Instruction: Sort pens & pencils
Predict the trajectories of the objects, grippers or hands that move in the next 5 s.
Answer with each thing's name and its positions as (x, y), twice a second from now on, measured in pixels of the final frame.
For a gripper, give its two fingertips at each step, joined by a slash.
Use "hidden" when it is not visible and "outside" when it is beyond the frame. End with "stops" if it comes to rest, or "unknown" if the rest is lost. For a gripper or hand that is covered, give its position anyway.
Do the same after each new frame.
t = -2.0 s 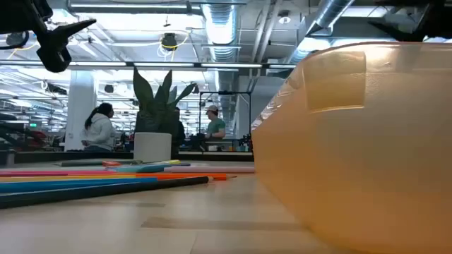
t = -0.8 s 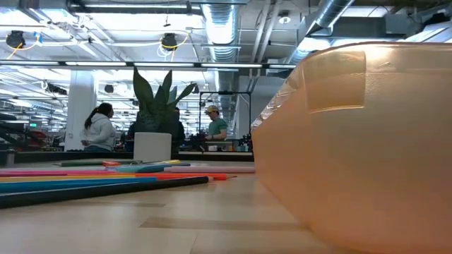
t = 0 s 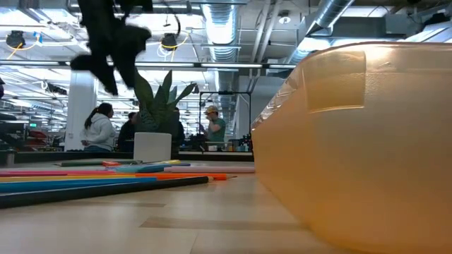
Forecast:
dark green pencil: (96, 164) (96, 164) (96, 164) (96, 164) (119, 152) (186, 47) hidden hidden hidden hidden (83, 162)
robot's left gripper: (118, 101)/(131, 95) (99, 143)/(110, 142) (110, 160)/(120, 161) (106, 171)/(110, 172) (118, 160)/(118, 160) (198, 44)/(198, 43) outside outside outside outside outside

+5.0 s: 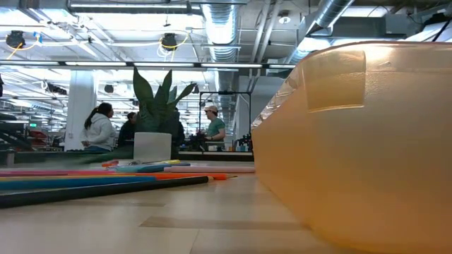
dark green pencil: (83, 162) (64, 189) stops
grey pencil: (56, 169) (56, 169) (56, 169) (60, 166) (92, 130) (167, 30) hidden hidden hidden hidden hidden
robot's left gripper: outside (121, 76)/(127, 65) (78, 156)/(82, 156) (66, 181)/(66, 182) (116, 133)/(116, 133) outside outside outside outside (205, 9)/outside (192, 24)/(202, 8)
robot's right gripper: outside outside outside outside outside outside outside outside outside (366, 22)/(367, 24) outside

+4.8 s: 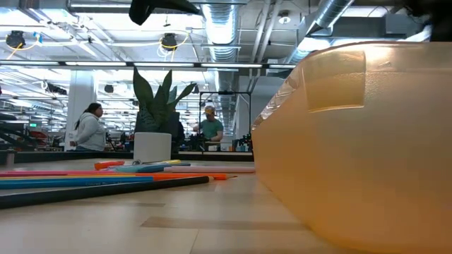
red pen: (109, 165) (109, 165) (109, 165) (109, 165) (109, 165) hidden hidden hidden hidden hidden (256, 4)
robot's left gripper: (201, 13)/outside (181, 36)/(191, 20) (161, 52)/(173, 37) (104, 121)/(126, 116) (98, 170)/(120, 172) (106, 173)/(108, 174) (181, 61)/(182, 59) outside outside outside (224, 1)/outside
robot's right gripper: (438, 64)/(440, 66) outside outside outside (451, 69)/outside (441, 67)/outside outside/(332, 24) outside outside outside outside

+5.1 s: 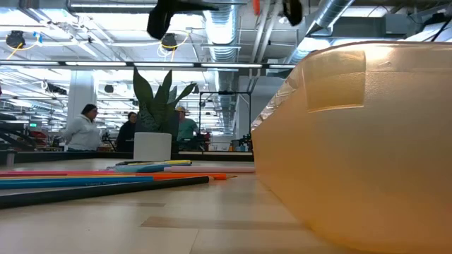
red pen: (256, 4) (340, 18) hidden hidden hidden hidden hidden hidden hidden hidden hidden
pink pencil: (54, 172) (54, 172) (54, 172) (54, 172) (54, 172) (54, 172) (54, 172) (56, 172) (62, 150) hidden hidden
lavender pen: (124, 168) (124, 168) (124, 168) (124, 168) (124, 168) (124, 168) (123, 168) (118, 167) stops
robot's left gripper: (220, 9)/outside (178, 40)/(186, 26) (154, 55)/(162, 43) (104, 76)/(113, 66) (86, 91)/(96, 78) (60, 115)/(54, 106) (68, 164)/(56, 171) (51, 183)/(44, 186) (73, 150)/(73, 150) (155, 5)/(155, 4) outside
robot's right gripper: outside (304, 21)/(306, 25) (365, 65)/(369, 69) (326, 122)/(332, 125) (319, 119)/(337, 128) (294, 19)/(313, 44) (297, 16)/(315, 41) (302, 21)/(319, 44) (288, 3)/(302, 28) outside outside

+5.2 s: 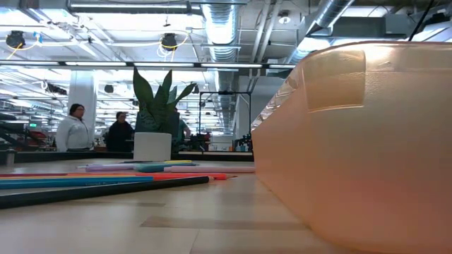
robot's left gripper: outside outside outside outside outside (179, 6)/outside (129, 61)/(135, 47) (104, 80)/(110, 59) (82, 128)/(79, 125) (83, 128)/(97, 108) (103, 118)/(128, 92)
robot's right gripper: outside outside outside outside outside (397, 38)/(398, 40) outside outside (410, 51)/(432, 68) outside/(325, 10) outside

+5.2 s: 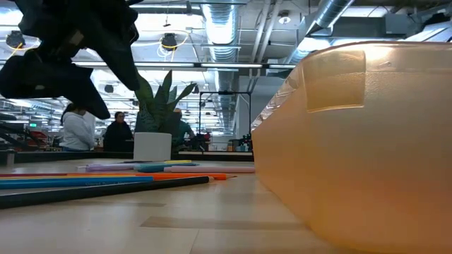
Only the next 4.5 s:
robot's left gripper: (108, 117)/(133, 92) (75, 122)/(85, 105) (80, 130)/(75, 123) (51, 172)/(37, 176) (34, 187)/(30, 189) (71, 137)/(71, 137) outside outside outside outside

